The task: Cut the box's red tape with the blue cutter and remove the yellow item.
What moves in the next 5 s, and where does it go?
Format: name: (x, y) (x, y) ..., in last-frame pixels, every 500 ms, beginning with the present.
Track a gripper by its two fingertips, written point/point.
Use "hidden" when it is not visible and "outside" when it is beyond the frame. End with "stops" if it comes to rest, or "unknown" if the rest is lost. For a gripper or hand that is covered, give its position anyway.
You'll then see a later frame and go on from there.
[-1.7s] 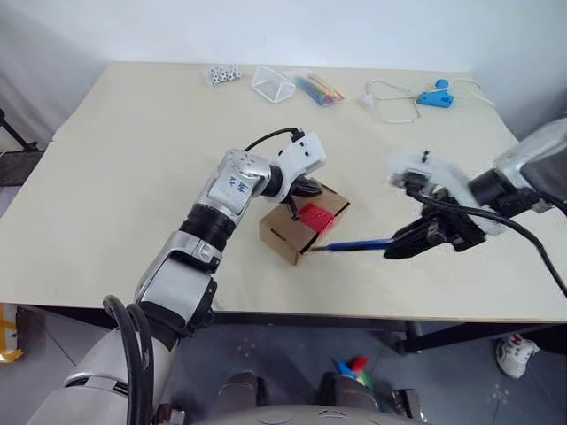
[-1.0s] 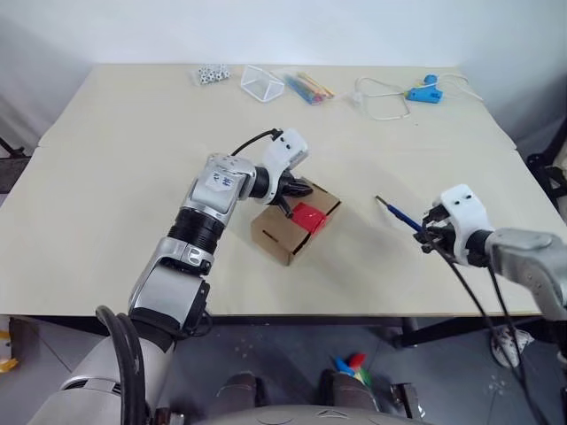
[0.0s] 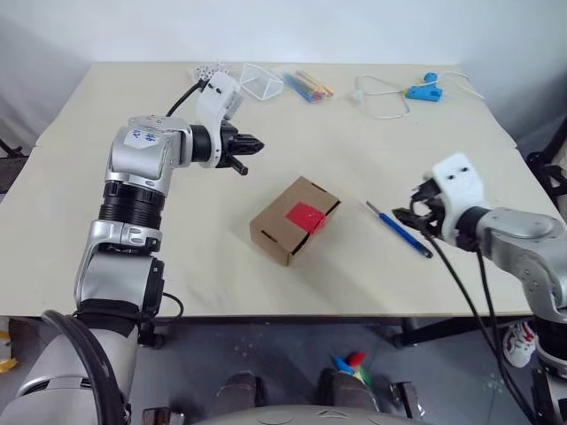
cardboard box with red tape: (294, 220) (293, 221) (297, 220) (303, 220) (302, 222) (301, 223) (300, 224) (300, 224) (302, 225) (305, 226) (312, 229)
left gripper: (264, 147)/(262, 143) (266, 197)/(264, 194) (271, 232)/(270, 228) (273, 233)/(273, 229) (268, 219)/(267, 216) (275, 188)/(274, 186) (301, 201)/(300, 198) (295, 212)/(294, 209) (296, 214)/(295, 211) (298, 220)/(297, 217) (296, 228)/(295, 225)
right gripper: (392, 212)/(398, 209) (347, 217)/(351, 213) (320, 216)/(323, 211) (327, 214)/(329, 210) (339, 218)/(341, 215) (356, 203)/(358, 200) (328, 194)/(329, 190) (315, 219)/(316, 215) (324, 228)/(325, 225) (330, 234)/(331, 230) (343, 249)/(343, 245)

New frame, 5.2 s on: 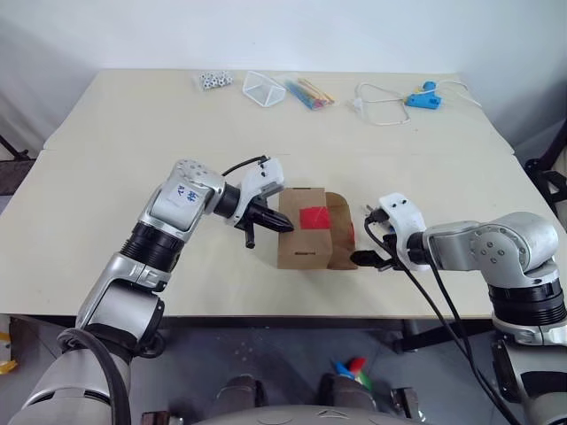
cardboard box with red tape: (315, 229) (315, 229) (309, 229) (301, 228) (300, 228) (307, 227) (315, 224) (322, 212) (320, 206) (317, 208) (312, 219)
blue cutter: (400, 234) (400, 234) (392, 230) (384, 228) (382, 227) (387, 228) (395, 230) (398, 230) stops
left gripper: (294, 230)/(293, 228) (295, 229)/(294, 227) (287, 231)/(286, 228) (277, 231)/(276, 228) (276, 232)/(276, 229) (284, 229)/(283, 226) (293, 226)/(292, 223) (296, 218)/(295, 215) (288, 230)/(287, 226) (283, 222)/(282, 218) (278, 177)/(277, 174)
right gripper: (350, 259)/(351, 255) (333, 254)/(334, 251) (340, 249)/(340, 246) (322, 231)/(323, 228) (319, 233)/(319, 230) (328, 232)/(328, 229) (337, 228)/(337, 225) (346, 210)/(346, 206) (334, 195)/(335, 192) (333, 198)/(334, 194) (336, 211)/(337, 207)

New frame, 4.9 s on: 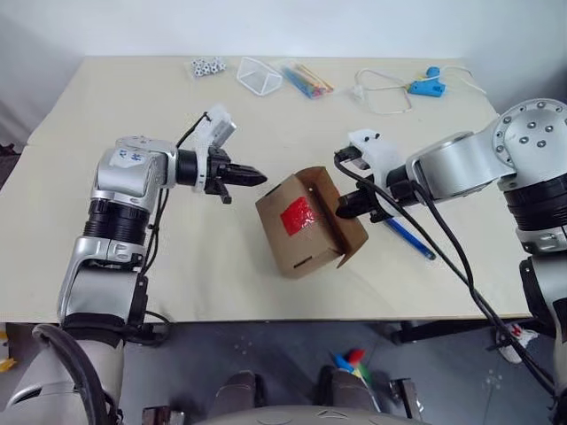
cardboard box with red tape: (311, 221) (315, 211) (317, 211) (320, 212) (316, 222) (322, 231) (322, 231) (331, 225) (338, 223) stops
left gripper: (268, 181)/(267, 177) (320, 165)/(319, 161) (305, 196)/(304, 192) (292, 210)/(291, 208) (268, 218)/(267, 216) (264, 237)/(263, 234) (268, 242)/(268, 239) (270, 242)/(269, 239) (271, 227)/(269, 220) (270, 202)/(265, 188) (269, 177)/(260, 156)
right gripper: (336, 213)/(337, 210) (338, 200)/(339, 197) (341, 199)/(342, 195) (350, 201)/(351, 198) (362, 220)/(363, 217) (366, 232)/(366, 228) (359, 231)/(359, 227) (344, 228)/(344, 225) (372, 238)/(375, 223) (416, 255)/(422, 220) (461, 272)/(470, 217)

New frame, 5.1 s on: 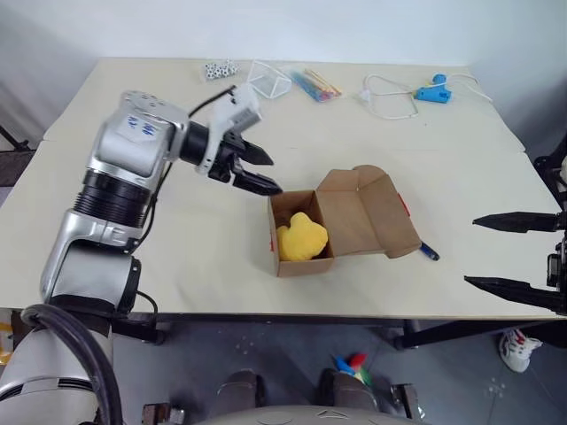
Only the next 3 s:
yellow plush toy: (301, 239) (304, 238) (305, 239) (313, 219) (290, 145) (207, 164) (157, 205)
left gripper: (283, 192)/(274, 164) (303, 237)/(309, 213) (309, 245)/(315, 228) (318, 214)/(321, 205) (292, 137)/(292, 132) (209, 159)/(210, 154) (161, 201)/(162, 195)
right gripper: (463, 277)/(472, 222) (452, 293)/(469, 236) (447, 281)/(471, 223) (471, 281)/(493, 230) (485, 242)/(492, 191) (468, 212)/(465, 169) (450, 197)/(447, 158)

